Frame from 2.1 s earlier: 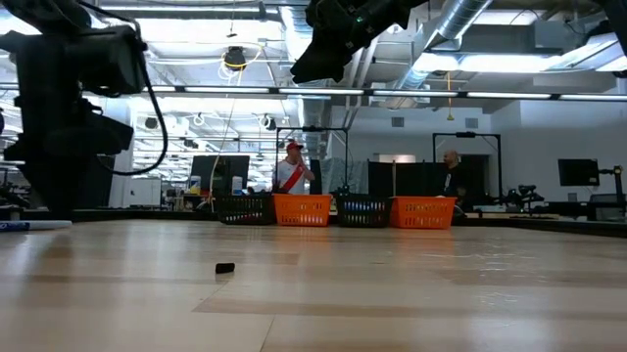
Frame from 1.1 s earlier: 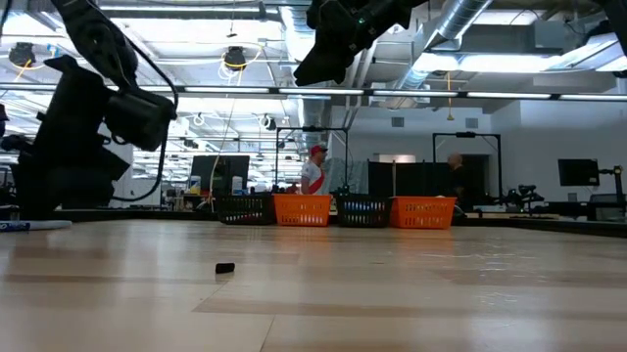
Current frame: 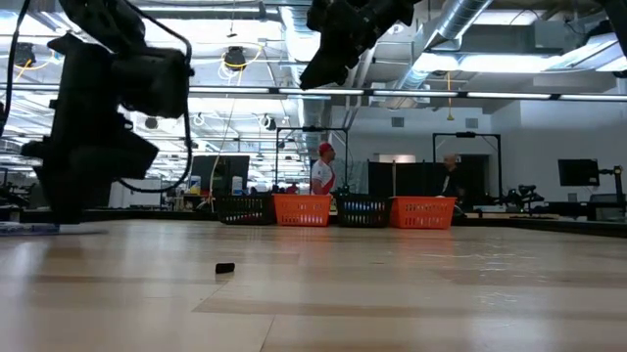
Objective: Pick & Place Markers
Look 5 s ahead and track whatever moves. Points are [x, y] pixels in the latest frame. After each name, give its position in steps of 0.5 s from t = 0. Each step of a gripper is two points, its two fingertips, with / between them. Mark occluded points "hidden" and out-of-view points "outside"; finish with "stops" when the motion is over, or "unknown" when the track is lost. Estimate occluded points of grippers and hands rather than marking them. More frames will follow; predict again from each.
blue Expo marker: [14, 230] [22, 234] [26, 237] [31, 241] [43, 245] [65, 250] [88, 258] [109, 264] [126, 266] [143, 267] [147, 267]
pink marker: [10, 227] [16, 231] [20, 233] [24, 236] [35, 239] [47, 242] [47, 242] [48, 242] [53, 238] [58, 235] [111, 204]
robot's left gripper: [62, 230]/[65, 232] [71, 233]/[74, 234] [88, 211]/[90, 211] [51, 203]/[50, 201] [52, 202]/[52, 193] [72, 233]/[75, 226] [70, 237]/[72, 228] [90, 244]/[94, 237] [75, 258]/[78, 261] [83, 257]/[83, 259] [158, 192]/[158, 192]
robot's right gripper: [302, 80]/[302, 87] [310, 79]/[308, 85] [317, 72]/[314, 79] [320, 73]/[316, 80] [321, 73]/[317, 81] [321, 74]/[317, 81] [321, 74]/[318, 81] [323, 76]/[319, 82] [323, 76]/[319, 83] [325, 126]/[322, 131] [320, 130]/[316, 135]

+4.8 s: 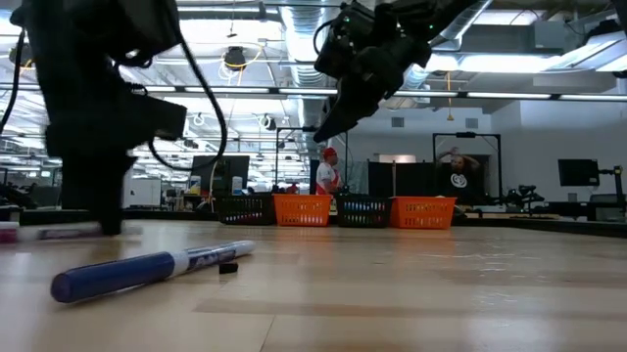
blue Expo marker: [153, 268] [138, 265] [155, 268] [157, 268] [138, 266] [148, 267] [148, 267] [138, 266] stops
pink marker: [61, 233] [186, 162] [238, 143] [243, 177] [254, 187] hidden hidden hidden hidden hidden hidden
robot's left gripper: [113, 237]/[113, 238] [217, 145]/[218, 145] [255, 121]/[257, 122] [260, 158]/[262, 158] [264, 162]/[267, 162] [265, 150]/[271, 149] [260, 100]/[262, 93] [209, 96]/[205, 84] [153, 134]/[144, 121] [152, 134]/[143, 121] [147, 158]/[137, 147]
robot's right gripper: [320, 135]/[315, 140] [324, 110]/[320, 114] [315, 95]/[312, 99] [318, 98]/[315, 102] [319, 99]/[316, 104] [325, 108]/[322, 113] [340, 102]/[333, 108] [341, 119]/[324, 120] [264, 152]/[245, 151] [257, 209]/[235, 207] [232, 203]/[213, 199]

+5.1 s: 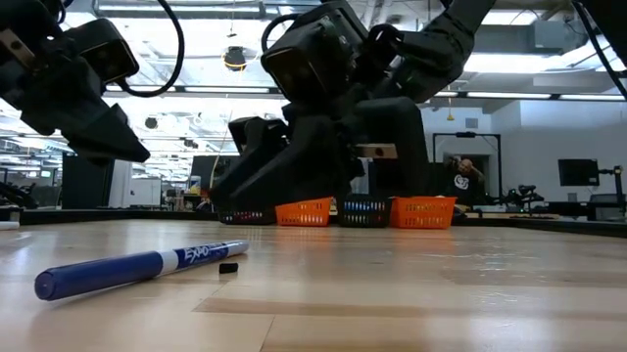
blue Expo marker: [143, 266] [147, 267] [147, 267] [147, 267] [138, 253] [123, 230] [109, 207] [158, 170] [249, 124] [245, 131] [257, 155]
robot's left gripper: [147, 157]/[138, 146] [148, 155]/[140, 143] [148, 155]/[140, 143] [148, 155]/[140, 143] [148, 155]/[140, 143] [148, 155]/[140, 143] [148, 155]/[139, 143] [152, 147]/[144, 134] [156, 140]/[148, 126] [159, 133]/[151, 118] [196, 111]/[196, 101]
robot's right gripper: [231, 203]/[213, 199] [243, 227]/[226, 223] [257, 251]/[242, 245] [251, 248]/[235, 240] [238, 265]/[220, 255] [236, 268]/[227, 264] [238, 249]/[236, 248] [267, 162]/[265, 161] [296, 126]/[295, 126] [286, 126]/[286, 126] [296, 145]/[295, 144]

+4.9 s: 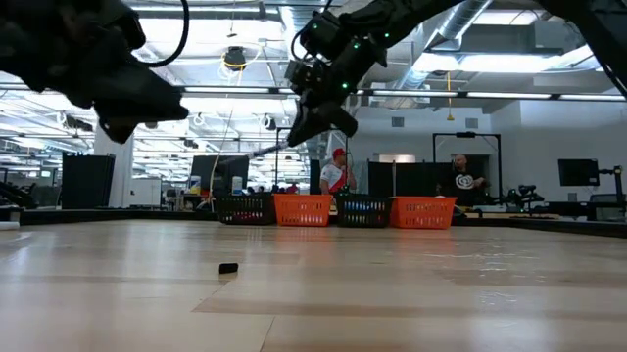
blue Expo marker: [255, 154] [260, 155] [255, 154] [244, 146] [233, 135] [233, 135] [236, 129] [235, 130] [244, 159] [241, 179] [240, 198]
robot's left gripper: [187, 114]/[183, 102] [220, 124]/[225, 118] [230, 133]/[233, 130] [227, 150]/[230, 151] [227, 154]/[229, 155] [229, 153]/[229, 153] [231, 148]/[231, 148] [227, 150]/[229, 150] [237, 169]/[239, 168] [236, 188]/[239, 188] [234, 190]/[238, 190]
robot's right gripper: [290, 144]/[290, 143] [298, 141]/[298, 140] [293, 136]/[292, 136] [280, 125]/[279, 124] [273, 119]/[272, 118] [273, 119]/[271, 117] [279, 122]/[273, 115] [309, 136]/[302, 123] [288, 118]/[291, 126] [261, 122]/[265, 131] [246, 107]/[248, 117]

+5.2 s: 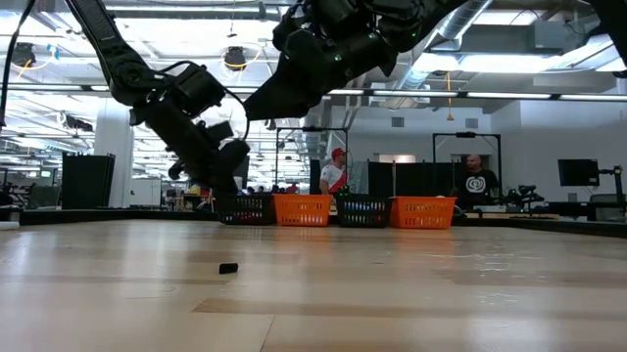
robot's left gripper: [231, 194]/[236, 194] [228, 198]/[239, 196] [224, 183]/[237, 180] [193, 174]/[206, 169] [121, 198]/[135, 194] [26, 204]/[46, 200] [29, 210]/[53, 213] [85, 207]/[87, 211] [127, 191]/[121, 200] [174, 147]/[174, 164] [157, 198]/[150, 206]
robot's right gripper: [246, 107]/[248, 117] [245, 102]/[246, 114] [242, 99]/[244, 112] [247, 84]/[247, 98] [275, 64]/[272, 80] [286, 41]/[275, 60] [287, 34]/[273, 53] [290, 42]/[275, 59] [291, 46]/[276, 61] stops

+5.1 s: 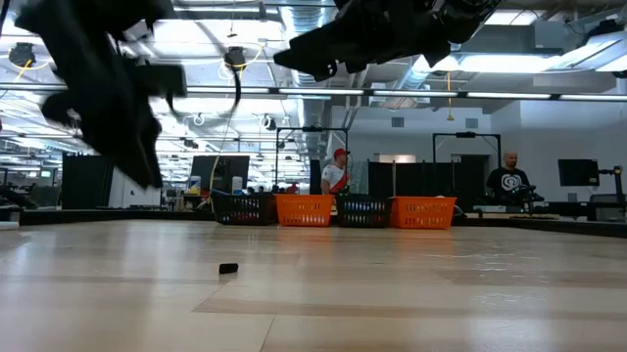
robot's left gripper: [159, 190]/[150, 193] outside [118, 32]/outside [44, 159]/[58, 128] outside outside/[7, 171] outside/[15, 198] [1, 243]/[15, 205] [28, 234]/[39, 198] [40, 227]/[51, 191] [58, 216]/[69, 183]
robot's right gripper: [291, 48]/[276, 61] [289, 82]/[286, 94] [307, 70]/[297, 87] [324, 57]/[304, 76] [331, 47]/[305, 66] stops

